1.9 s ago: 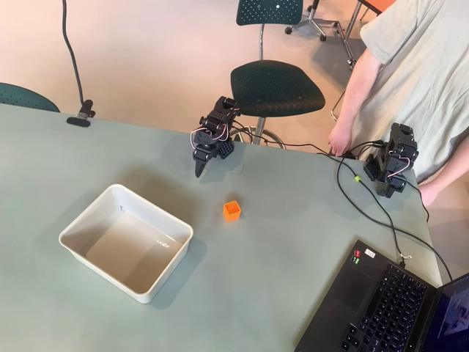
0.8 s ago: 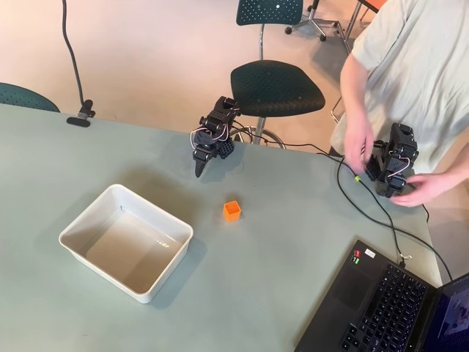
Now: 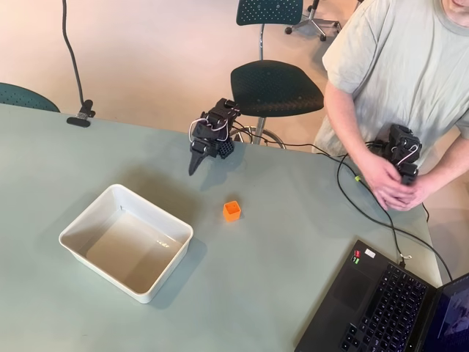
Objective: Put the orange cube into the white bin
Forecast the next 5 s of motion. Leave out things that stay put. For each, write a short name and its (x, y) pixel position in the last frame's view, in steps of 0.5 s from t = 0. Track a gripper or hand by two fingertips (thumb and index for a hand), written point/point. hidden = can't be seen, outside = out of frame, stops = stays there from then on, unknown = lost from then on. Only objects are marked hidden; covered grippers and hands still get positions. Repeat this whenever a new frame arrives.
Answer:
black robot gripper: (191, 175)/(192, 173) (195, 164)/(196, 163) (211, 166)/(211, 165) (234, 184)/(231, 180) (240, 195)/(231, 186) (245, 205)/(232, 191) (241, 211)/(231, 193) (239, 216)/(229, 197) (236, 223)/(228, 204) (238, 223)/(230, 205) (234, 216)/(229, 204)
hand on the left: (401, 180)/(412, 193) (418, 178)/(428, 191) (440, 186)/(448, 199) (456, 203)/(464, 214) (455, 212)/(464, 222) (452, 220)/(464, 230) (444, 227)/(455, 235) (442, 232)/(452, 242) (440, 238)/(449, 249) (442, 239)/(449, 249) (439, 236)/(443, 245)
hand on the right: (405, 185)/(390, 205) (419, 182)/(405, 200) (427, 182)/(416, 197) (424, 186)/(416, 194) (421, 194)/(412, 195) (418, 201)/(408, 195) (413, 205)/(402, 194) (413, 212)/(402, 199) (413, 216)/(401, 204) stops

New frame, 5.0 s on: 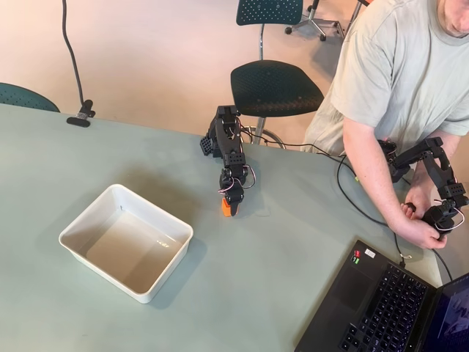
orange cube: (230, 207) (229, 207) (217, 210) (193, 213) (150, 217) (132, 242) (120, 271) (125, 270) stops
black robot gripper: (234, 216)/(229, 204) (233, 216)/(229, 204) (219, 220)/(217, 208) (193, 223)/(194, 212) (147, 223)/(152, 217) (125, 225)/(132, 225) (123, 224)/(129, 230) (136, 205)/(144, 209) (158, 179)/(166, 180) (183, 158)/(189, 156) (196, 174)/(197, 172)
hand on the left: (439, 236)/(443, 245) (438, 236)/(443, 245) (444, 231)/(452, 242) (434, 229)/(446, 243) (401, 231)/(420, 250) (386, 234)/(408, 253) (388, 231)/(410, 250) (404, 208)/(424, 225) (417, 180)/(437, 195) (415, 166)/(435, 178) (410, 184)/(426, 193)
hand on the right: (414, 217)/(402, 205) (414, 217)/(402, 205) (425, 210)/(413, 206) (424, 215)/(406, 217) (404, 238)/(371, 244) (394, 248)/(355, 255) (393, 246)/(356, 252) (408, 221)/(376, 227) (421, 191)/(394, 200) (422, 177)/(393, 188) (416, 189)/(388, 200)

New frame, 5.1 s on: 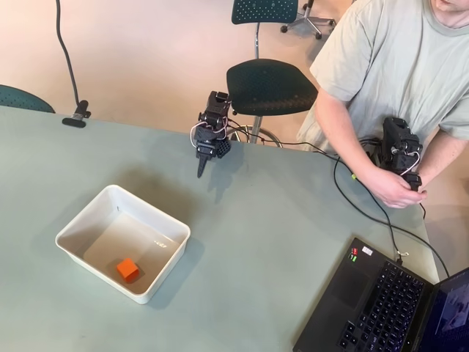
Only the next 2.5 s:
hand on the left: (410, 187)/(425, 196) (404, 194)/(417, 202) (399, 193)/(408, 204) (396, 192)/(405, 202) (392, 190)/(401, 200) (381, 181)/(389, 193)
hand on the right: (415, 191)/(388, 202) (410, 191)/(388, 204) (410, 197)/(391, 206) (410, 197)/(388, 204) (408, 194)/(388, 203) (406, 181)/(387, 200)

